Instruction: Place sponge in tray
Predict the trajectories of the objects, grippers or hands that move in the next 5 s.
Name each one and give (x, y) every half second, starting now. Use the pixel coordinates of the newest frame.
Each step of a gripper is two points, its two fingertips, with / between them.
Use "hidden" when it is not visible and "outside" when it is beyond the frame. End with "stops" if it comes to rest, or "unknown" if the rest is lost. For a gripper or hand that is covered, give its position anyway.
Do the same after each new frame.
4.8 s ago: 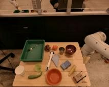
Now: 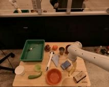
robot's right gripper: (74, 68)/(66, 59) (74, 69)/(65, 61) (74, 69)/(65, 61) (73, 68)/(64, 60) (70, 68)/(61, 60) (68, 69)/(60, 60) (67, 70)/(60, 60) (67, 70)/(60, 61) (67, 71)/(61, 62) (68, 71)/(61, 62) (67, 70)/(63, 64)

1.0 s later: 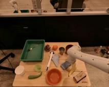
blue sponge: (66, 65) (66, 65) (66, 65) (66, 65) (66, 66) (66, 66) (66, 66) (66, 66) (66, 66) (65, 66) (63, 64)
robot's right gripper: (74, 69)/(65, 61) (73, 68)/(64, 60) (70, 68)/(61, 60) (68, 69)/(60, 60) (67, 70)/(60, 60) (67, 70)/(60, 61) (67, 71)/(61, 62) (68, 71)/(61, 62) (67, 70)/(63, 64) (65, 68)/(65, 67) (66, 68)/(65, 67)

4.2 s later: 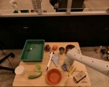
blue sponge: (66, 66) (64, 65) (63, 64) (61, 62) (59, 61) (58, 60) (56, 58) (54, 57) (52, 56) (51, 54) (49, 53)
robot's right gripper: (66, 69)/(64, 66) (66, 68)/(65, 67) (66, 68)/(65, 67) (66, 67)/(66, 66) (66, 64)/(66, 64) (65, 61)/(64, 61) (62, 59)/(61, 58) (57, 56)/(57, 56) (54, 55)/(54, 54) (51, 54)/(50, 53) (48, 53)/(48, 53)

